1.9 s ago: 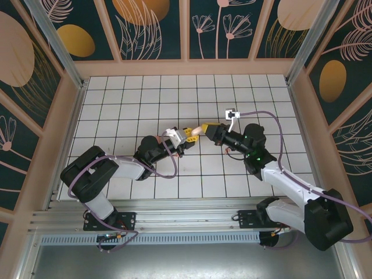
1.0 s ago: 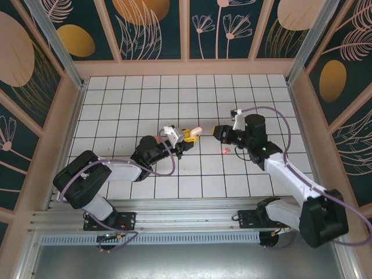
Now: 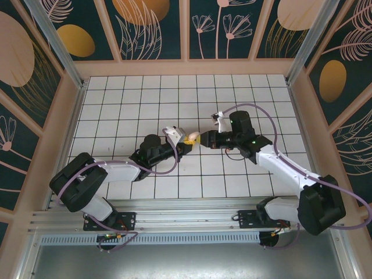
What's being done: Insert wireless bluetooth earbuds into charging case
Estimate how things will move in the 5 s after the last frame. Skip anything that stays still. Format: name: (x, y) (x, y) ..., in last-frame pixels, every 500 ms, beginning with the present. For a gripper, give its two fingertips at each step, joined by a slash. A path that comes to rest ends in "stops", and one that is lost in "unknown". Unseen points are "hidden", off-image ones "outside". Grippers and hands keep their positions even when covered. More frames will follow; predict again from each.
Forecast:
robot's right gripper: (197, 139)/(199, 139) (194, 136)/(196, 135) (193, 128)/(195, 128) (199, 124)/(201, 123) (206, 129)/(208, 129) (202, 126)/(204, 126) (198, 126)/(200, 126) stops

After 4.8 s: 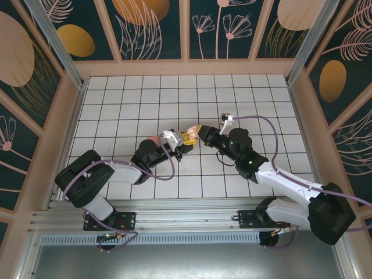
beige charging case: (193, 132) (193, 131) (193, 130) (193, 131) (194, 131) (194, 131) (193, 131) (192, 130) (191, 129) (191, 129) (182, 125)
beige earbud: (195, 134) (195, 132) (195, 131) (196, 131) (197, 131) (197, 131) (197, 131) (196, 131) (195, 130) (193, 130) (185, 125)
robot's left gripper: (194, 135)/(196, 138) (194, 134)/(196, 137) (193, 133)/(195, 136) (194, 134)/(196, 137) (194, 134)/(196, 137) (194, 134)/(196, 137) (193, 134)/(195, 136) (193, 133)/(195, 135) (192, 132)/(194, 135) (192, 132)/(194, 135) (187, 129)/(189, 131)
robot's right gripper: (198, 127)/(200, 127) (197, 128)/(200, 128) (195, 128)/(203, 127) (205, 118)/(212, 118) (201, 126)/(204, 126) (201, 127)/(202, 127) (201, 128)/(202, 128) (200, 127)/(201, 127) (199, 129)/(199, 129) stops

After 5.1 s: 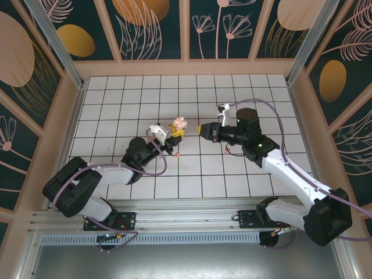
beige charging case: (180, 123) (146, 117) (135, 119) (134, 119) (133, 120) (132, 120) (132, 120) (132, 121) (145, 125) (165, 132) (173, 134)
beige earbud: (183, 124) (149, 116) (138, 117) (137, 118) (135, 119) (135, 119) (134, 119) (135, 119) (147, 124) (168, 132) (176, 136)
robot's left gripper: (180, 126)/(183, 128) (148, 120)/(151, 121) (137, 122)/(140, 121) (136, 122)/(139, 122) (134, 123)/(137, 123) (134, 123)/(137, 123) (134, 123)/(136, 123) (133, 124)/(136, 124) (146, 129)/(148, 129) (168, 134)/(169, 137) (174, 138)/(176, 140)
robot's right gripper: (196, 129)/(199, 129) (176, 141)/(182, 142) (159, 148)/(166, 152) (157, 156)/(165, 160) (157, 155)/(163, 158) (158, 154)/(164, 156) (157, 152)/(162, 154) (158, 152)/(162, 153) (174, 142)/(178, 143) (186, 129)/(189, 128) (179, 127)/(182, 125)

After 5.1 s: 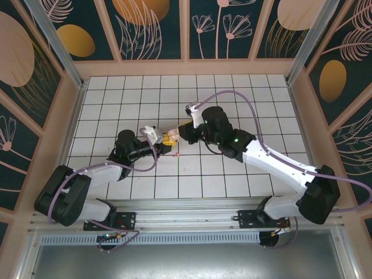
beige charging case: (174, 134) (173, 134) (173, 133) (173, 133) (173, 133) (173, 134) (174, 134) (175, 133) (180, 128) (183, 127) (183, 130)
robot's left gripper: (174, 138)/(176, 140) (175, 135)/(176, 138) (175, 135)/(176, 138) (175, 135)/(176, 138) (175, 136)/(177, 138) (175, 136)/(177, 139) (177, 137)/(178, 140) (177, 136)/(178, 139) (179, 128)/(180, 130) (183, 127)/(185, 128) (182, 131)/(186, 130)
robot's right gripper: (178, 127)/(180, 126) (172, 131)/(175, 129) (171, 132)/(174, 130) (171, 133)/(174, 131) (171, 135)/(174, 132) (170, 136)/(175, 132) (180, 128)/(187, 121) (174, 136)/(179, 130) (192, 120)/(198, 118) (203, 124)/(210, 125) (203, 126)/(210, 128)

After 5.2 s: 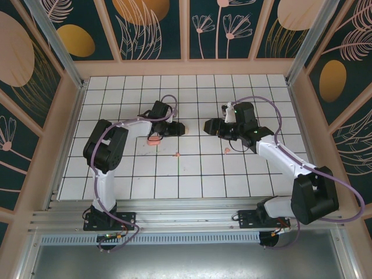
pink charging case: (154, 141) (154, 141) (154, 141) (154, 141) (154, 141) (170, 141) (173, 143) (173, 144) (174, 143) (179, 141) (188, 139)
robot's left gripper: (177, 131)/(184, 130) (156, 123)/(169, 122) (146, 137)/(162, 136) (148, 140)/(161, 139) (150, 139)/(160, 139) (166, 135)/(174, 142) (171, 137)/(177, 147) (171, 135)/(177, 145) (172, 136)/(177, 146) (171, 128)/(182, 147) (175, 129)/(183, 148)
robot's right gripper: (203, 127)/(211, 129) (203, 127)/(212, 129) (204, 130)/(212, 131) (204, 130)/(213, 132) (204, 130)/(212, 132) (198, 129)/(204, 130) (179, 137)/(184, 138) (174, 144)/(178, 145) (172, 146)/(174, 146) (181, 143)/(182, 142) (192, 141)/(193, 139)

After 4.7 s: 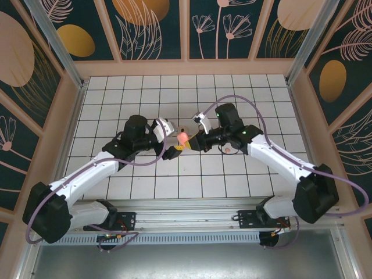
pink charging case: (183, 139) (191, 139) (188, 153) (183, 151) (183, 152) (184, 150) (186, 148) (187, 146) (185, 140) stops
robot's left gripper: (172, 126)/(183, 145) (176, 132)/(181, 149) (179, 142)/(179, 155) (180, 146)/(180, 156) (180, 150)/(180, 154) (182, 149)/(182, 153) (185, 150)/(185, 154) (186, 149)/(187, 152) (184, 143)/(185, 146) stops
robot's right gripper: (186, 144)/(187, 142) (193, 144)/(194, 141) (192, 156)/(192, 153) (186, 154)/(186, 150) (186, 155)/(185, 151) (192, 149)/(192, 142) (195, 144)/(196, 136) (204, 133)/(207, 126) (225, 139)/(233, 139) (225, 147)/(233, 148) (223, 149)/(230, 150)

